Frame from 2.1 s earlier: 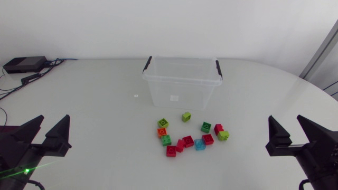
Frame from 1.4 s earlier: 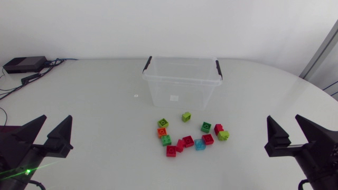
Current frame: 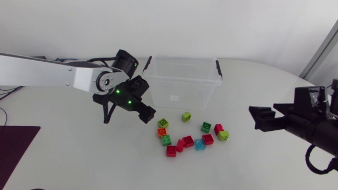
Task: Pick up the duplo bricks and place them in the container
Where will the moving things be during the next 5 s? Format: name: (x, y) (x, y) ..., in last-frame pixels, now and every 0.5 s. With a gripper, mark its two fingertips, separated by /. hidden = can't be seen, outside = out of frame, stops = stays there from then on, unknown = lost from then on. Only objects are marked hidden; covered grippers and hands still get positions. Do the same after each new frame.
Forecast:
lime green duplo brick: (163, 123) (163, 123) hidden hidden (160, 99) (156, 57) (164, 75) (164, 87) stops
lime green duplo brick: (223, 136) (223, 136) (223, 136) (222, 136) hidden hidden (225, 111) hidden hidden hidden (190, 105)
robot's left gripper: (139, 109)/(153, 121) (151, 109)/(163, 121) (156, 117)/(167, 129) (159, 125)/(164, 132) (154, 101)/(158, 106) (153, 63)/(159, 67) (162, 64)/(168, 67) (155, 58)/(170, 67) (138, 99)/(148, 116) (143, 121)/(150, 139) (146, 129)/(153, 146)
robot's right gripper: (246, 110)/(271, 108) (225, 122)/(246, 118) (221, 126)/(242, 123) (216, 136)/(235, 131) (217, 140)/(232, 136) (218, 139)/(226, 137) (223, 120)/(231, 117) (219, 75)/(228, 73) (202, 66)/(209, 64) (196, 59)/(216, 53) (213, 64)/(239, 56)

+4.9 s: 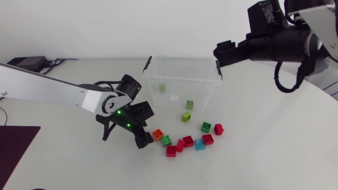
orange duplo brick: (157, 135) (157, 135) (159, 128) (151, 105) (153, 86) (160, 70) (166, 70) (173, 89) stops
robot's left gripper: (146, 128)/(153, 145) (151, 131)/(158, 147) (157, 128)/(160, 136) (151, 109)/(155, 116) (147, 74)/(153, 80) (158, 61)/(164, 66) (157, 62)/(169, 70) (139, 45)/(156, 57) (136, 109)/(145, 130) (151, 131)/(156, 152) (158, 132)/(162, 152)
robot's right gripper: (211, 57)/(237, 49) (223, 92)/(248, 84) (216, 123)/(238, 115) (211, 135)/(227, 129) (214, 133)/(222, 130) (222, 117)/(228, 115) (218, 96)/(225, 94) (211, 121)/(231, 114) (210, 133)/(225, 128) (220, 134)/(225, 132) (218, 104)/(223, 101)

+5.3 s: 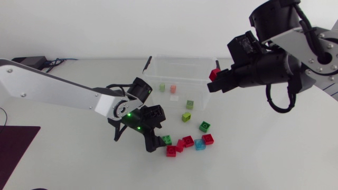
red duplo brick: (215, 75) (212, 74) (199, 66) (193, 90) (198, 92) stops
green duplo brick: (166, 140) (167, 139) (158, 130) (152, 79) (163, 56) (166, 91) (170, 92) (173, 93) stops
red duplo brick: (208, 139) (208, 139) (208, 139) (208, 139) (208, 139) hidden hidden (208, 139) (210, 139) (219, 128) (223, 102)
robot's left gripper: (161, 130)/(165, 149) (165, 136)/(167, 148) (156, 131)/(158, 138) (151, 80)/(155, 87) (160, 59)/(166, 63) (158, 57)/(171, 66) (140, 60)/(157, 76) (129, 82)/(144, 102) (128, 95)/(140, 116) (142, 126)/(147, 151) (153, 146)/(153, 172)
robot's right gripper: (214, 86)/(220, 83) (211, 84)/(217, 82) (198, 76)/(204, 73) (190, 74)/(207, 69) (201, 93)/(223, 84) (201, 138)/(220, 127) (204, 139)/(221, 132) (201, 140)/(218, 133) (204, 139)/(215, 135) (217, 131)/(224, 128) (216, 90)/(225, 88)

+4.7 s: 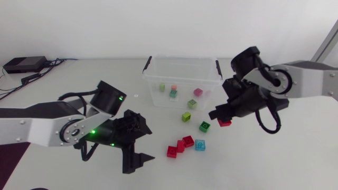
red duplo brick: (224, 121) (223, 90) (227, 93) (232, 96) (224, 96) (213, 96) (201, 96) stops
red duplo brick: (172, 152) (172, 152) (172, 152) (172, 152) (169, 124) (166, 90) (162, 55) (165, 61) (171, 92) (182, 103) (182, 103)
dark green duplo brick: (204, 127) (204, 127) (204, 127) (204, 127) (204, 127) (204, 127) (204, 127) (204, 127) (204, 127) (208, 122) (227, 97)
robot's left gripper: (151, 136)/(153, 163) (159, 143)/(159, 168) (167, 143)/(164, 164) (169, 148)/(166, 164) (174, 150)/(173, 158) (168, 116)/(168, 125) (161, 51)/(166, 57) (163, 53)/(169, 58) (150, 41)/(167, 50) (119, 33)/(142, 44) (102, 53)/(125, 64)
robot's right gripper: (218, 119)/(225, 117) (216, 89)/(224, 87) (217, 94)/(225, 92) (224, 95)/(232, 93) (227, 88)/(235, 86) (206, 61)/(214, 60) (190, 71)/(205, 67) (202, 78)/(223, 70) (203, 119)/(221, 108) (200, 129)/(214, 117) (201, 134)/(211, 125)

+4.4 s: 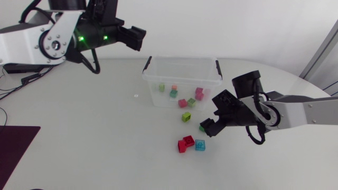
dark green duplo brick: (204, 127) (223, 102) (242, 78) (253, 63) hidden hidden hidden hidden hidden hidden hidden
translucent blue duplo brick: (200, 145) (200, 145) (200, 145) (200, 145) (200, 145) (200, 145) (200, 145) (202, 136) (203, 94) (201, 71) (199, 95)
robot's left gripper: (125, 26)/(148, 37) (105, 50)/(128, 61) (97, 69)/(120, 79) (89, 77)/(113, 88) (87, 81)/(112, 93) (85, 84)/(110, 97) (84, 87)/(108, 100) (82, 90)/(106, 103) (60, 91)/(88, 103) (46, 95)/(76, 105) (35, 99)/(69, 108)
robot's right gripper: (200, 127)/(214, 116) (200, 134)/(212, 124) (211, 123)/(216, 119) (216, 106)/(221, 102) (203, 132)/(211, 123) (200, 164)/(206, 143) (199, 157)/(200, 136) (204, 148)/(205, 141) (201, 96)/(205, 90) (197, 71)/(202, 67) (200, 63)/(219, 53)

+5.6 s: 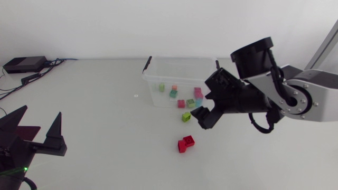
red duplo brick: (189, 141) (189, 141) (189, 141) (190, 118) (192, 89) (194, 60) (193, 78) (191, 93) (185, 93) stops
robot's left gripper: (30, 107)/(66, 115) (32, 111)/(66, 116) (30, 114)/(64, 117) (35, 116)/(68, 120) stops
robot's right gripper: (190, 117)/(206, 100) (195, 158)/(198, 134) (197, 151)/(194, 129) (193, 150)/(189, 134) (199, 137)/(197, 129) (195, 69)/(198, 62) (187, 69)/(194, 65) (196, 47)/(217, 40) (190, 101)/(209, 90) (181, 119)/(198, 110) (178, 126)/(193, 118)

